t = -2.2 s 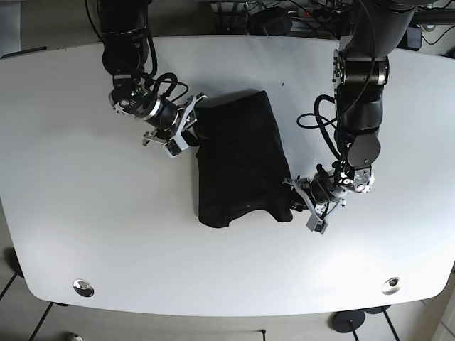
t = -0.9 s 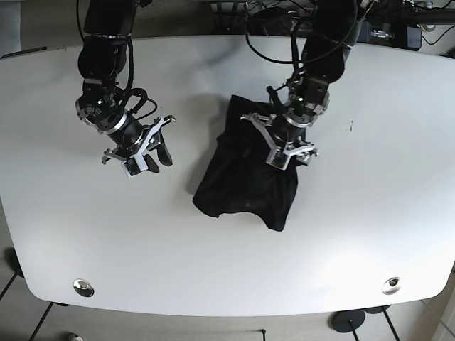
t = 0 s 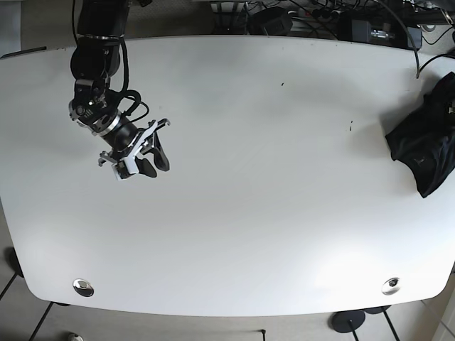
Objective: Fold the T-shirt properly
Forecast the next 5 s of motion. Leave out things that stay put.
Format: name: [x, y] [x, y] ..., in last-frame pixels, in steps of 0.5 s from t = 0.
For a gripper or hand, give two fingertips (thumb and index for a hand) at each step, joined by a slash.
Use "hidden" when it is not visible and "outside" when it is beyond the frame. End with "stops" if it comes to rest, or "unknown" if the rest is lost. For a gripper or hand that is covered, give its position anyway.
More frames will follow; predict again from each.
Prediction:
black T-shirt: [437, 134] [435, 134] [436, 133] [448, 120] [452, 115] stops
robot's left gripper: outside/[453, 132] [450, 156]/[430, 152] [445, 138]/[426, 136] outside [414, 180]/[389, 178] [332, 137]/[304, 136] [314, 18]/[285, 15] outside outside [314, 7]/[293, 7] [311, 8]/[290, 8]
robot's right gripper: [164, 170]/[153, 175] [163, 169]/[152, 174] [163, 168]/[153, 174] [164, 168]/[153, 174] [153, 187]/[142, 193] [121, 147]/[110, 149] [112, 48]/[102, 51] outside [156, 10]/[148, 10] [163, 23]/[155, 24] [164, 26]/[155, 26]

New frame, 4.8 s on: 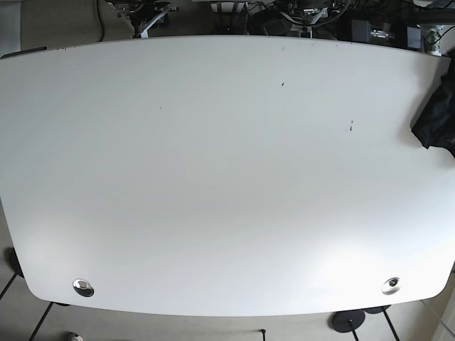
black T-shirt: [452, 115] [452, 115] [452, 115] [452, 115] [451, 116] [449, 118] [373, 222] hidden hidden hidden hidden
human hand: outside outside outside outside outside [451, 136]/[454, 124] [369, 244]/[381, 236] [208, 319]/[195, 323] outside outside outside
robot's right gripper: [163, 28]/[154, 28] [177, 27]/[168, 27] [194, 38]/[185, 38] [196, 41]/[187, 41] stops

